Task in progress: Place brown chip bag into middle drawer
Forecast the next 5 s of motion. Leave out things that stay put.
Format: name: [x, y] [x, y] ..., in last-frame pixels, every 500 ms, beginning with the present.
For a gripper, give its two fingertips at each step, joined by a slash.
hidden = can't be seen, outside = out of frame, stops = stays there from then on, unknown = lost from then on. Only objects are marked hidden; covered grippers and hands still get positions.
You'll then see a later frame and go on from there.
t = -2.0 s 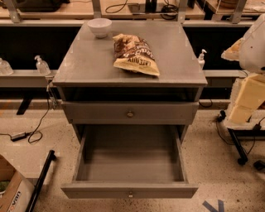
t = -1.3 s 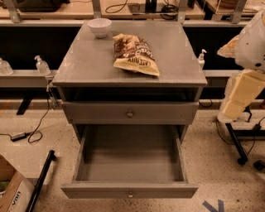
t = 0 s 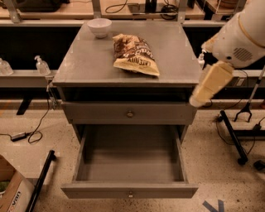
brown chip bag: [135, 55] [135, 55] [135, 55] [135, 55] [135, 55] [135, 55] [135, 55] [134, 54] [133, 51] [132, 50] [131, 52]
robot gripper: [195, 102]/[202, 47] [170, 87]/[181, 38] [153, 78]/[163, 35] [148, 75]/[161, 34] [135, 70]/[155, 33] [131, 68]/[151, 36] [127, 66]/[147, 40] [126, 64]/[143, 43] [127, 63]/[139, 47] [128, 60]/[133, 52] [129, 58]/[132, 51]

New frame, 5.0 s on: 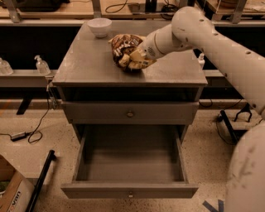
brown chip bag: [131, 52] [131, 60] [134, 80] [139, 105] [141, 118] [139, 124] [135, 132] [135, 142] [134, 149] [134, 154] [134, 159]
robot gripper: [129, 58]/[132, 51] [133, 60]/[136, 53] [140, 78]/[142, 71] [148, 103]/[149, 94] [150, 115]/[151, 106] [148, 122]/[149, 113] [143, 131]/[144, 123] [142, 142]/[143, 134] [141, 149]/[142, 142] [140, 155]/[141, 148] [139, 160]/[140, 153]

